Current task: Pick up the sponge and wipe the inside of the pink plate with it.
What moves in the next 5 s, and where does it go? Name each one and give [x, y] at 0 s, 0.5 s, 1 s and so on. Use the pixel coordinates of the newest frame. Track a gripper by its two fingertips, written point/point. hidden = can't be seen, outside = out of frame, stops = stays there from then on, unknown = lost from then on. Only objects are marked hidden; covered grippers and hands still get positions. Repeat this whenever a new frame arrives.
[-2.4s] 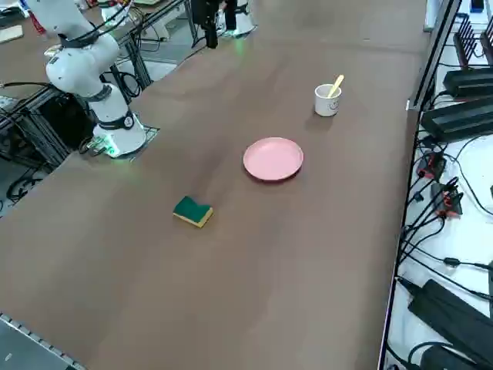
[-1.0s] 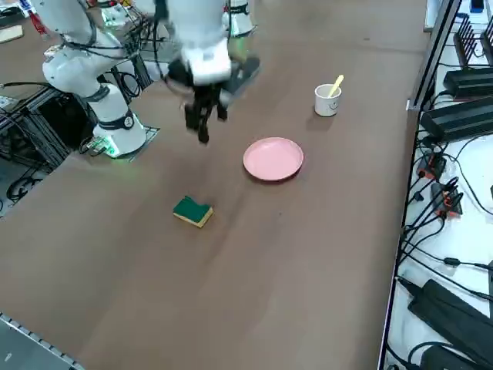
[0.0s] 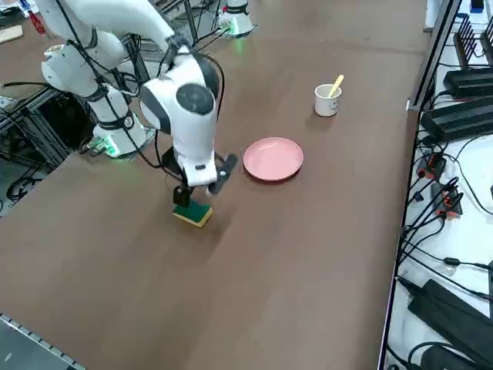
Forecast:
green and yellow sponge: [193, 211] [193, 211] [193, 211] [193, 211] [193, 211] [193, 212] [193, 212] [195, 211] [201, 207] [216, 193] [249, 159]
gripper: [184, 206]/[200, 184] [171, 216]/[186, 195] [173, 219]/[189, 199] [177, 222]/[192, 203] [179, 222]/[194, 204] [179, 222]/[196, 204] [183, 219]/[200, 203] [187, 219]/[198, 208] [193, 216]/[194, 214] [213, 194]/[215, 193] [251, 156]/[253, 154]

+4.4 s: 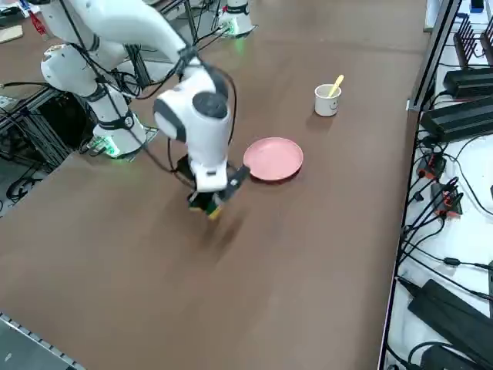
green and yellow sponge: [206, 204] [245, 160] [262, 154] [268, 154] [262, 160] [268, 163] [275, 166] [273, 160] [271, 154] [267, 152] [258, 161]
gripper: [205, 206]/[207, 204] [244, 162]/[245, 160] [266, 153]/[267, 151] [266, 155]/[267, 154] [260, 163]/[261, 162] [260, 168]/[261, 167] [273, 170]/[274, 169] [283, 161]/[285, 160] [276, 154]/[277, 153] [264, 152]/[265, 152] [251, 165]/[253, 164]

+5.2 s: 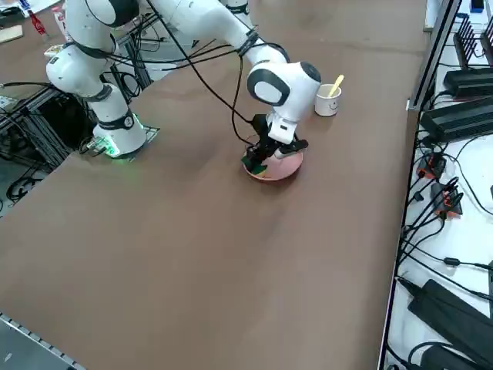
green and yellow sponge: [254, 166] [262, 161] [270, 156] [277, 151] [266, 156] [255, 162] [259, 160] [263, 158] [267, 156] [241, 169] [214, 181]
gripper: [251, 169]/[253, 169] [260, 172]/[261, 171] [277, 160]/[279, 159] [275, 153]/[277, 152] [261, 153]/[263, 153] [249, 163]/[251, 162] [252, 170]/[254, 169] [264, 169]/[266, 168] [265, 159]/[267, 159] [236, 162]/[238, 161] [205, 182]/[207, 181]

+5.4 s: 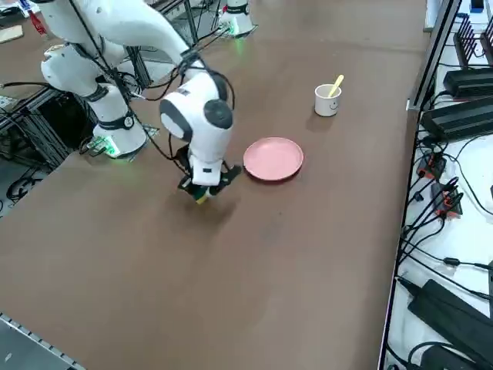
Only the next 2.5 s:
gripper: [193, 191]/[195, 189] [181, 198]/[188, 191] [179, 195]/[198, 176] [202, 152]/[220, 133] [208, 87]/[227, 70] [219, 46]/[237, 30]

